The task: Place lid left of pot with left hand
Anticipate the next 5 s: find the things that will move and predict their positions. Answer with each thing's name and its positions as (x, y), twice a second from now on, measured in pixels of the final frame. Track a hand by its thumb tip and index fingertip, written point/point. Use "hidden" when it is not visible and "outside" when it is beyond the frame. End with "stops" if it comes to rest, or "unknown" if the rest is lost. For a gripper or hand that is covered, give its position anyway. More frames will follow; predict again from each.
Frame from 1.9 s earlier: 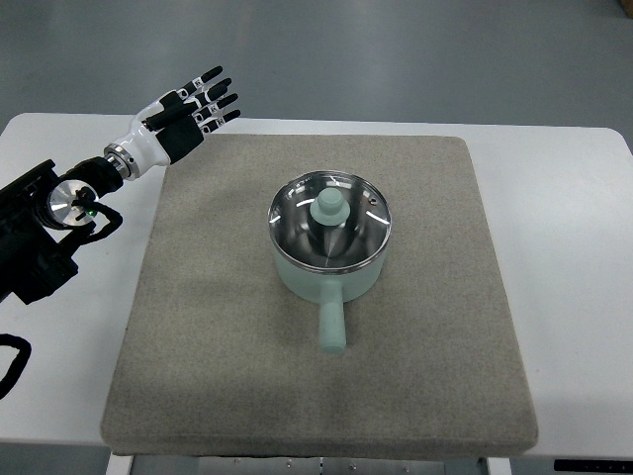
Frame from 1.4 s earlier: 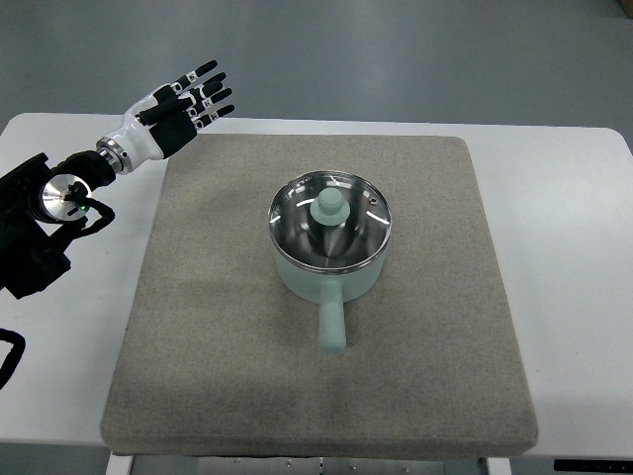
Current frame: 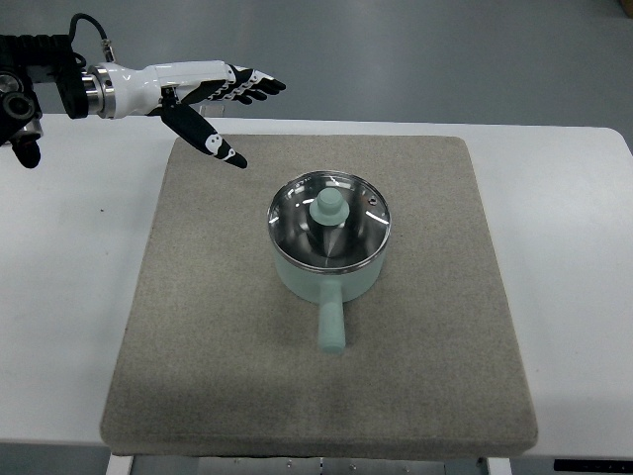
black and white robot hand: (245, 165)/(285, 87) (259, 137)/(323, 56) (276, 172)/(354, 112) (285, 199)/(370, 153) (295, 216)/(378, 174) (301, 226)/(372, 195) (309, 220)/(358, 203) (318, 218)/(355, 206) (319, 217)/(351, 206) (321, 214)/(345, 207) (321, 208)/(345, 202)

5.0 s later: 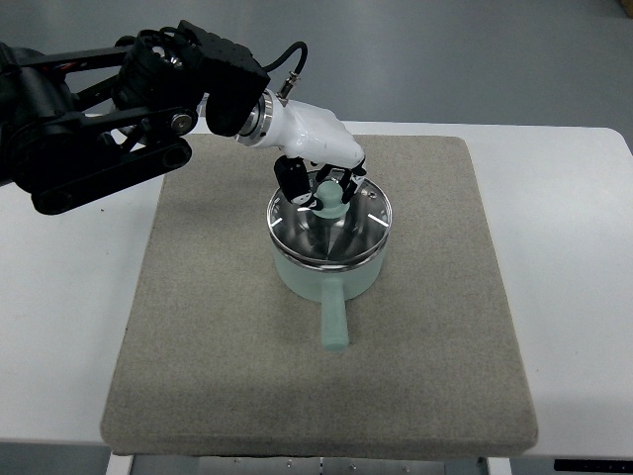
glass lid with mint green knob: (329, 215) (320, 184) (292, 176) (252, 185) (211, 193) stops
black and white robot hand: (321, 208)/(345, 202) (312, 177)/(335, 169) (285, 170)/(307, 160) (245, 180)/(265, 169) (206, 189)/(223, 177) (199, 193)/(214, 180) (196, 203)/(238, 159) (216, 186)/(248, 118) (226, 128)/(225, 69) (213, 87)/(203, 44) (196, 65)/(188, 35)

